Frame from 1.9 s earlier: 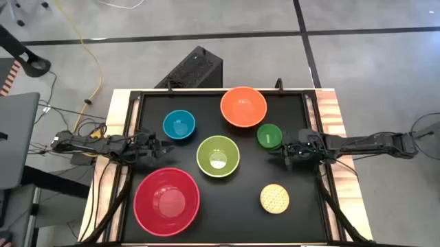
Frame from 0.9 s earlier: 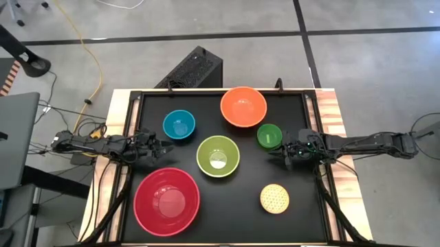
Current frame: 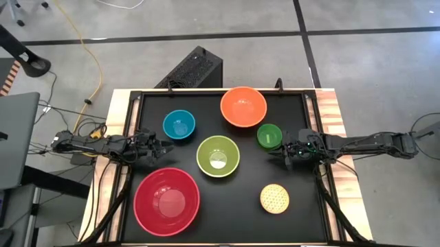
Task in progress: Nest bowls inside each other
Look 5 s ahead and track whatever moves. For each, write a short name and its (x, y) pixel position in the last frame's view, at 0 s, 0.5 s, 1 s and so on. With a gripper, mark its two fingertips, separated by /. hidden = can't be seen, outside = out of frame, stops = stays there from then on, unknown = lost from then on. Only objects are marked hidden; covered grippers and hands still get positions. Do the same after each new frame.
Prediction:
orange bowl: (243, 107) (243, 107) (243, 107) (243, 107) (243, 107) (240, 110) (232, 118) (224, 126) (179, 186) (168, 199) (166, 203)
left gripper: (173, 147)/(173, 143) (173, 146)/(173, 143) (164, 130)/(163, 126) (164, 132)/(161, 126) (163, 132)/(160, 125) (162, 130)/(159, 124) (160, 129)/(158, 123) (158, 128)/(157, 121) (159, 131)/(158, 126) (156, 130)/(159, 126) (154, 130)/(158, 126)
right gripper: (268, 153)/(268, 151) (268, 153)/(268, 151) (265, 140)/(265, 138) (255, 123)/(262, 118) (251, 110)/(262, 104) (252, 109)/(262, 104) (248, 117)/(256, 112) (245, 124)/(250, 121) (203, 183)/(208, 180) (187, 192)/(191, 188) (181, 196)/(185, 191)

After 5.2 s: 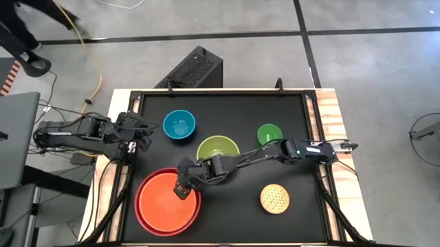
light green bowl: (218, 156) (218, 156) (218, 156) (218, 156) (217, 157) (210, 165) (189, 178) (168, 192) (166, 197) (169, 201) (170, 202)
right gripper: (181, 196)/(186, 191) (184, 189)/(192, 180) (205, 165)/(211, 155) (219, 151)/(223, 143) (221, 154)/(223, 149) (219, 161)/(222, 156) (200, 175)/(204, 170) (181, 189)/(185, 184) (179, 192)/(184, 188) stops

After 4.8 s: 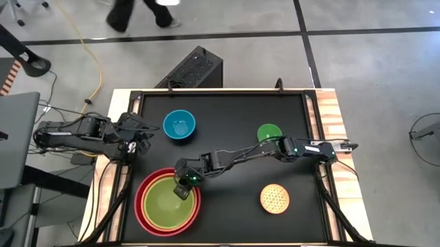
blue bowl: (179, 125) (179, 125) (179, 125) (179, 125) (179, 125) (179, 125) (179, 125) (179, 125) (179, 125) (179, 127) (186, 118)
right gripper: (181, 196)/(186, 191) (179, 191)/(186, 183) (179, 192)/(186, 183) (180, 187)/(187, 178) (181, 182)/(188, 174) (181, 181)/(188, 173) (181, 175)/(188, 167) (184, 136)/(193, 129) (186, 121)/(196, 114) (185, 129)/(191, 124) (189, 118)/(192, 115)

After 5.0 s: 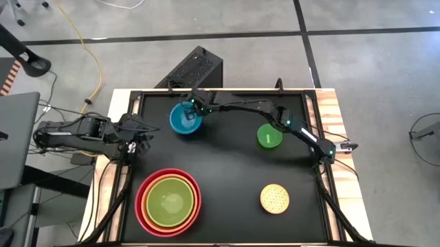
blue bowl: (186, 118) (188, 146) (176, 177) (166, 202) (168, 202) (170, 201) stops
right gripper: (189, 118)/(192, 115) (196, 143)/(199, 139) (186, 174)/(189, 170) (177, 199)/(181, 195) (178, 199)/(182, 195) (178, 198)/(185, 192) (177, 190)/(185, 182) (192, 191)/(200, 184) (239, 197)/(248, 190) (266, 198)/(274, 190) (277, 198)/(283, 191)

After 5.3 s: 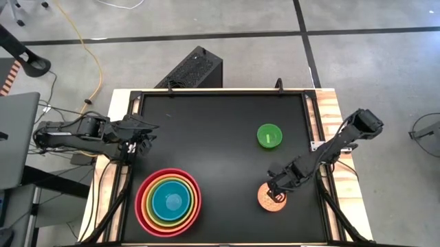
perforated peach bowl: (272, 196) (245, 187) (201, 190) (168, 198) (170, 198) (172, 199) stops
right gripper: (277, 200)/(280, 196) (255, 190)/(259, 186) (213, 192)/(217, 188) (181, 196)/(185, 192) (180, 198)/(184, 194) (181, 200)/(185, 196) (180, 200)/(186, 194) (193, 193)/(200, 186) (215, 182)/(222, 174) (247, 152)/(255, 145) (261, 142)/(267, 136)

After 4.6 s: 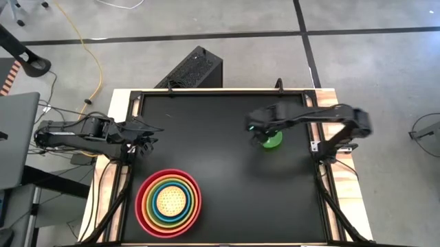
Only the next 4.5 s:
small translucent green bowl: (269, 136) (269, 136) (267, 135) (250, 138) (198, 174) (170, 198) stops
right gripper: (255, 144)/(263, 137) (262, 142)/(268, 136) (266, 138)/(270, 134) (252, 140)/(255, 136) (204, 178)/(208, 174) (180, 203)/(184, 199) (179, 204)/(183, 200) (181, 202)/(185, 198) (181, 202)/(187, 195) (190, 189)/(198, 181)

